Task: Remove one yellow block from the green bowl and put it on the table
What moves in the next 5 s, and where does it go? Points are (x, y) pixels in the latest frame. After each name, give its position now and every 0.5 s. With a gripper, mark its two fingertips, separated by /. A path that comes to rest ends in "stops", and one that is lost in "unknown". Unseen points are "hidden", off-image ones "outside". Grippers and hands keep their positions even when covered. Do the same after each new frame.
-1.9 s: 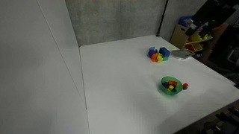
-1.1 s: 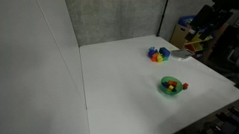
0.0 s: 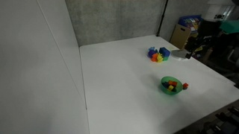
gripper: (202, 56)/(188, 58) (191, 68)/(179, 71) (187, 70)/(175, 72) (186, 71)/(175, 73) (183, 75)/(173, 78) (183, 80)/(175, 84) (180, 83)/(176, 86) (180, 82)/(172, 86) (178, 83)/(171, 87) (176, 84)/(170, 87) (175, 85)/(169, 88)

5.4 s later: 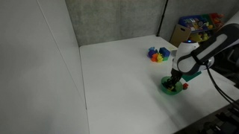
small yellow block: (171, 88) (171, 84) (178, 80) (190, 77) (195, 79) (194, 82) (193, 84) (191, 85) stops
small red block: (186, 86) (186, 86) (186, 86) (186, 86) (186, 86) (185, 87) (184, 89) (183, 91) stops
gripper: (173, 86)/(170, 87) (172, 83)/(169, 84) (179, 77)/(177, 78) (193, 76)/(190, 76) (199, 78)/(196, 79) (195, 83)/(192, 83) (194, 85)/(189, 85) (197, 81)/(186, 81) (200, 73)/(188, 74) (205, 70)/(193, 71) (226, 60)/(213, 63)

